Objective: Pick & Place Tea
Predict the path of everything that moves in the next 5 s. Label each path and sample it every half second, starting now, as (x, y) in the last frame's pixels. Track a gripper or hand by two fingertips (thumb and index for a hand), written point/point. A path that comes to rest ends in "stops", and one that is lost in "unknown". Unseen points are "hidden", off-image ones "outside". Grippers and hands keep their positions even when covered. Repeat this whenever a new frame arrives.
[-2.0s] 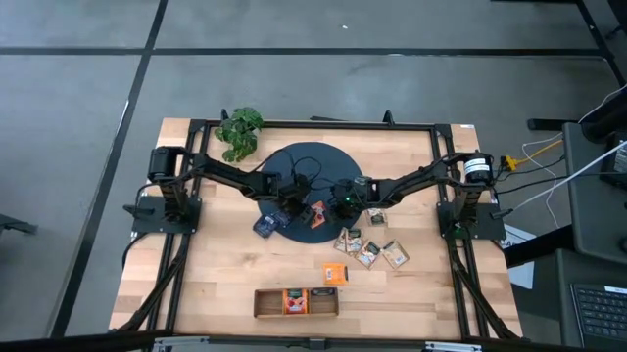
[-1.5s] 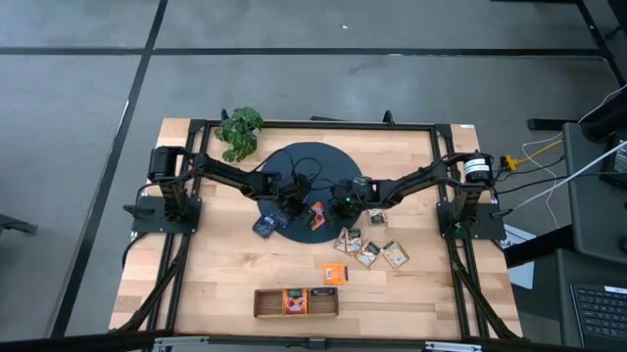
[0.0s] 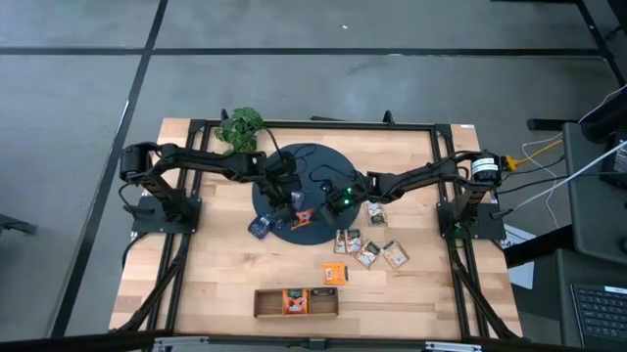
orange tea packet: (303, 219) (303, 221) (306, 220) (311, 217) (309, 211) (307, 205) (304, 199) (304, 214) (293, 245) (288, 275) (288, 291)
robot's left gripper: (297, 220)/(297, 220) (295, 220)/(295, 220) (295, 216)/(295, 216) (294, 206)/(294, 206) (299, 190)/(299, 191) (297, 197)/(297, 200) (298, 197)/(298, 199) (298, 212)/(298, 212) (285, 243)/(285, 243) (280, 272)/(280, 272) (281, 285)/(281, 285)
robot's right gripper: (310, 220)/(312, 217) (309, 219)/(311, 216) (310, 218)/(310, 218) (319, 218)/(319, 218) (315, 201)/(315, 201) (314, 197)/(314, 197) (313, 196)/(313, 195) (315, 203)/(315, 202) (329, 223)/(329, 222) (332, 224)/(333, 223) (339, 227)/(340, 226)

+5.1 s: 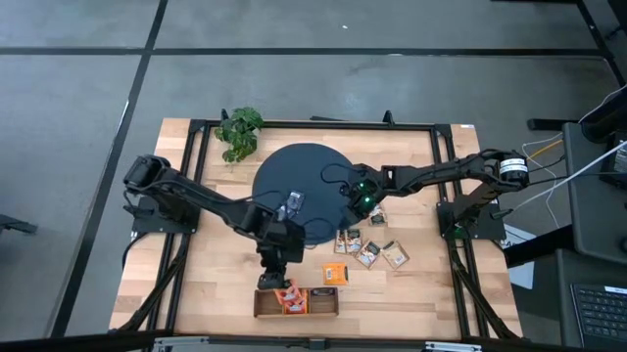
orange tea packet: (335, 274) (335, 274) (335, 274) (335, 274) (335, 274) (335, 274) (335, 274) (333, 269) (323, 249) (320, 245) (319, 244)
robot's left gripper: (283, 286)/(283, 286) (291, 294)/(291, 294) (291, 295)/(291, 295) (292, 292)/(292, 296) (296, 285)/(295, 289) (305, 265)/(304, 270) (313, 248)/(313, 254) (312, 245)/(313, 250) (299, 246)/(301, 250) (302, 243)/(305, 245) (304, 246)/(310, 250)
robot's right gripper: (339, 229)/(341, 228) (342, 241)/(344, 240) (342, 243)/(344, 242) (341, 242)/(343, 241) (341, 241)/(342, 240) (349, 253)/(350, 252) (347, 275)/(349, 274) (342, 275)/(343, 274) (330, 250)/(332, 249) stops

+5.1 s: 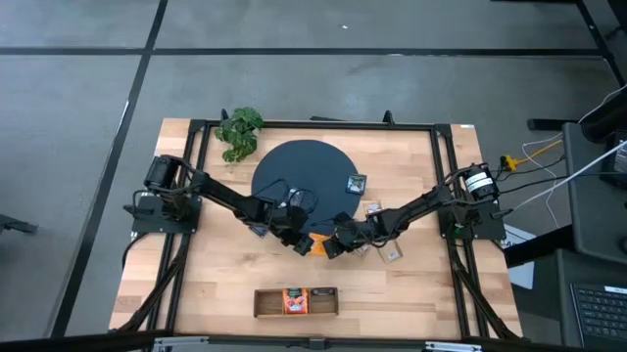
orange tea packet: (319, 244) (319, 244) (317, 245) (312, 247) (307, 232) (308, 232) (316, 231) (315, 230) (317, 232) (328, 226) (337, 198)
robot's left gripper: (305, 247)/(311, 251) (308, 246)/(313, 249) (309, 248)/(309, 249) (305, 250)/(305, 250) (294, 230)/(294, 230) (297, 232)/(297, 232) (308, 235)/(308, 235) (306, 234)/(306, 234) (305, 238)/(306, 240) (304, 236)/(306, 240) (315, 193)/(318, 191)
robot's right gripper: (328, 249)/(330, 248) (326, 248)/(328, 248) (322, 251)/(324, 250) (317, 254)/(319, 253) (321, 245)/(322, 244) (322, 240)/(324, 238) (324, 239)/(329, 234) (323, 236)/(324, 235) (325, 236)/(325, 236) (336, 233)/(336, 233) (344, 207)/(344, 206)

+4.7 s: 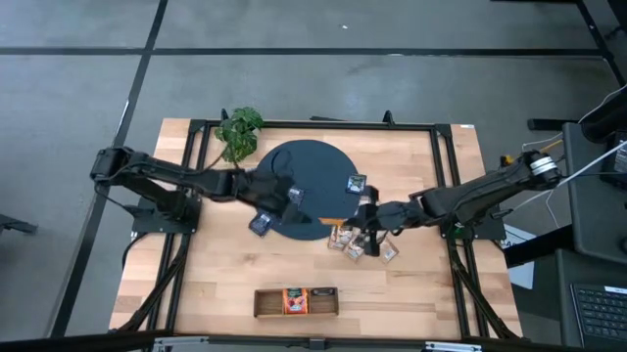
orange tea packet: (333, 222) (340, 183) (332, 176) (332, 172) (332, 169) (328, 170) (325, 171) (324, 172) (325, 175) stops
passer-by's hand: outside outside outside outside outside (33, 82)/(57, 68) outside outside (315, 37)/(327, 44) outside outside
robot's left gripper: (310, 218)/(312, 220) (315, 187)/(317, 184) (319, 170)/(321, 165) (321, 172)/(322, 168) (321, 172)/(322, 167) (321, 170)/(323, 166) (323, 167)/(323, 167) (322, 169)/(323, 169) (323, 169)/(323, 170) (325, 177)/(325, 178) (325, 173)/(325, 175)
robot's right gripper: (344, 223)/(344, 223) (350, 183)/(350, 183) (342, 174)/(342, 174) (341, 167)/(341, 167) (341, 166)/(341, 166) (339, 166)/(339, 166) (334, 172)/(334, 171) (339, 169)/(340, 167) (350, 182)/(354, 174) (345, 183)/(347, 177) (341, 182)/(342, 177)

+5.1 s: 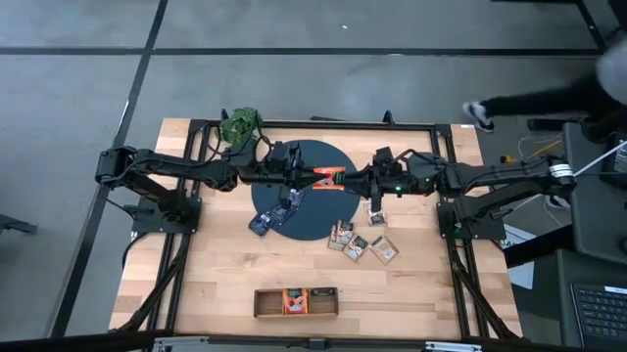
orange tea packet: (329, 178) (328, 196) (326, 222) (317, 254) (305, 280) (300, 292) (298, 299) (300, 298) (300, 299) (296, 301) (295, 301)
robot's left gripper: (325, 173)/(325, 175) (326, 175)/(326, 178) (315, 185)/(315, 187) (302, 207)/(301, 209) (282, 218)/(282, 220) (276, 225)/(276, 227) (274, 230)/(274, 232) (274, 231)/(274, 233) (274, 231)/(274, 233) (274, 231)/(274, 233) (276, 240)/(275, 242)
robot's right gripper: (340, 181)/(341, 178) (340, 180)/(340, 180) (339, 209)/(339, 209) (325, 249)/(325, 249) (306, 282)/(306, 282) (302, 293)/(302, 293) (301, 291)/(301, 290) (304, 289)/(304, 288) (303, 288)/(304, 286) (301, 289)/(301, 283) (314, 282)/(315, 275)

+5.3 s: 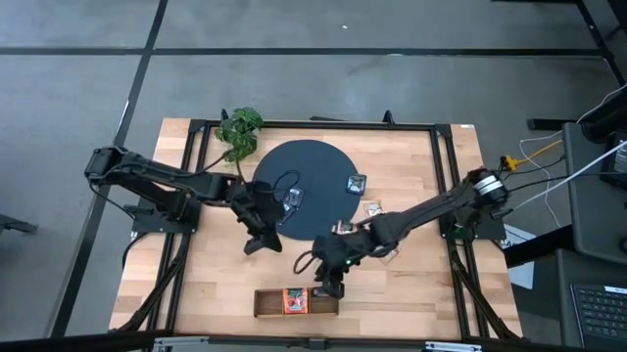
robot's left gripper: (281, 250)/(281, 252) (280, 284)/(280, 287) (291, 305)/(291, 305) (298, 310)/(298, 310) (296, 305)/(296, 305) (297, 304)/(297, 304) (302, 299)/(302, 299) (310, 271)/(310, 271) (318, 244)/(318, 244) (309, 243)/(309, 243) (291, 227)/(291, 227)
robot's right gripper: (316, 282)/(317, 276) (318, 292)/(319, 286) (351, 264)/(355, 259) (371, 263)/(375, 259) (373, 262)/(377, 258) (373, 262)/(377, 257) (374, 260)/(378, 255) (373, 251)/(376, 248) (368, 253)/(370, 251) (357, 250)/(361, 245) (352, 239)/(356, 234)

